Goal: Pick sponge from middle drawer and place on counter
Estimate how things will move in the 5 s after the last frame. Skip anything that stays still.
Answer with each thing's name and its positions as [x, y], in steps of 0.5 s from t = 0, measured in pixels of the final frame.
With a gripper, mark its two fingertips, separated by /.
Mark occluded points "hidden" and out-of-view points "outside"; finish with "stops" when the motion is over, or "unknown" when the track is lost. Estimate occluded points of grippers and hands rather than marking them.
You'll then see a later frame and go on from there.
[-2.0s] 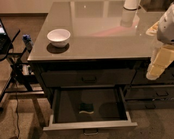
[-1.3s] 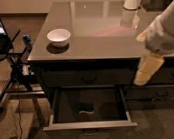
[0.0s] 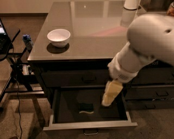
robot gripper with yellow fingers: [105, 104]/[109, 65] [97, 111]/[101, 75] [95, 115]/[100, 79] [92, 120]/[97, 88] [91, 121]/[96, 91] [87, 118]/[94, 91] [82, 113]/[89, 90] [81, 113]/[89, 90] [80, 115]/[89, 93] [81, 116]/[89, 95] [81, 117]/[89, 96]

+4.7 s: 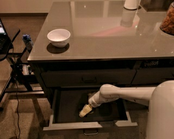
green and yellow sponge: [86, 108] [86, 108] [86, 108] [86, 108] [86, 107] [86, 106] [86, 106] [86, 105] [88, 105] [89, 106] [91, 104]
robot gripper with yellow fingers: [81, 116]/[89, 95] [81, 117]/[89, 96] [82, 118]/[89, 98] [83, 119]/[90, 98] [82, 115]/[89, 97] [82, 112]/[88, 98] [82, 111]/[88, 98] [83, 109]/[87, 99] [84, 109]/[88, 100] [85, 109]/[90, 100] [87, 107]/[92, 98]

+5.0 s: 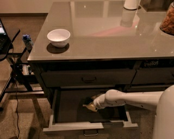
green and yellow sponge: [91, 104] [95, 102] [99, 99] [102, 96] [105, 94] [108, 93] [111, 90] [113, 87] [114, 82] [116, 77] [115, 69]
robot gripper with yellow fingers: [87, 107]/[92, 98] [91, 104]/[95, 96] [95, 102]/[99, 95] [97, 98]/[102, 92] [100, 96]/[105, 89] [103, 94]/[108, 86] [105, 92]/[111, 83] [107, 89]/[113, 80] [108, 85]/[114, 75] [109, 79]/[116, 69] [108, 72]/[116, 61]

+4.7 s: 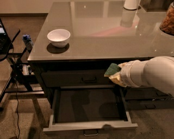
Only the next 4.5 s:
green and yellow sponge: [116, 75] [115, 67] [113, 58] [112, 52] [111, 50] [106, 46] [102, 45] [99, 45] stops
robot gripper with yellow fingers: [110, 78]/[117, 67] [108, 69]/[115, 59] [106, 61]/[113, 50] [105, 55]/[112, 44] [104, 53]/[111, 42] [99, 48]/[106, 38] [95, 47]/[102, 38] [92, 48]/[99, 39] stops

